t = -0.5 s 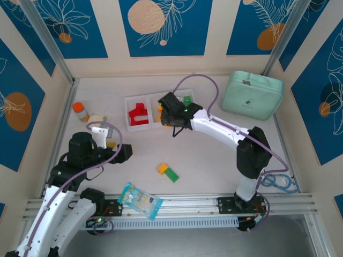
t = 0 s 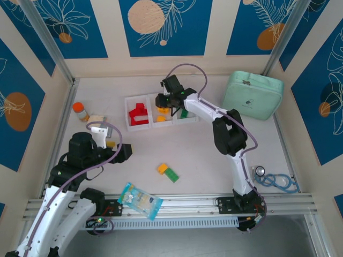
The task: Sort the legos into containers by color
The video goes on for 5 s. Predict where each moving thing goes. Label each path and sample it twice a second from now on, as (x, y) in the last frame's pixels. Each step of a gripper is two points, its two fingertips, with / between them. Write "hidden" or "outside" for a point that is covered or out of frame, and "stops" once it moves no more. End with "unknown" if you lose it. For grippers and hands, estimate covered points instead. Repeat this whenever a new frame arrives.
robot's left gripper: (115, 143)/(131, 145) (115, 144)/(132, 145) (126, 152)/(142, 154) (140, 166)/(159, 168) (153, 167)/(171, 160) (155, 171)/(167, 162) (157, 170)/(164, 166) (162, 153)/(169, 150) (163, 114)/(171, 113) (155, 109)/(162, 108) (161, 106)/(168, 105)
robot's right gripper: (159, 103)/(162, 103) (149, 104)/(164, 102) (164, 108)/(183, 105) (200, 149)/(217, 150) (200, 152)/(217, 153) (200, 154)/(217, 155) (201, 153)/(218, 155) (203, 150)/(219, 152) (210, 138)/(225, 142) (209, 143)/(224, 149) (208, 145)/(222, 151)

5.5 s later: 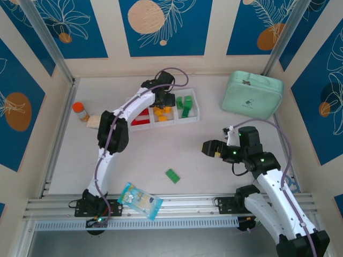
green lego brick: (173, 176) (173, 176) (173, 176) hidden hidden hidden (185, 104) stops
robot's left gripper: (156, 104)/(170, 103) (136, 100)/(156, 100) (104, 147)/(123, 146) (98, 154)/(118, 153) (95, 156)/(116, 155) (94, 155)/(114, 154) (93, 155)/(114, 155) (92, 154)/(113, 153) (104, 133)/(125, 133) (95, 134)/(116, 133) (95, 130)/(114, 129)
robot's right gripper: (202, 148)/(215, 152) (184, 171)/(200, 167) (168, 177)/(182, 168) (170, 182)/(178, 174) (170, 171)/(175, 167) (180, 99)/(185, 99) (183, 100)/(188, 101) (179, 100)/(196, 102) (204, 110)/(223, 110) (223, 128)/(241, 129) (216, 122)/(234, 121)

